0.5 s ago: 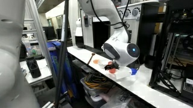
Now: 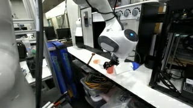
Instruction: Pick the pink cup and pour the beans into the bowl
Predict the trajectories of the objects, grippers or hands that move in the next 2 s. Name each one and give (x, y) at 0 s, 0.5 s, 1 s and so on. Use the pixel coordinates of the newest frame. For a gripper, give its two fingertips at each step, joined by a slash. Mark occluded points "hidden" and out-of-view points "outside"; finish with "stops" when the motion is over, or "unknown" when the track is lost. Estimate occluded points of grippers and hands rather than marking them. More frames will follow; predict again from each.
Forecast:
gripper: (116, 67)/(106, 70) (117, 68)/(107, 71) (120, 68)/(109, 72) (122, 58)/(109, 61) (117, 39)/(103, 43)

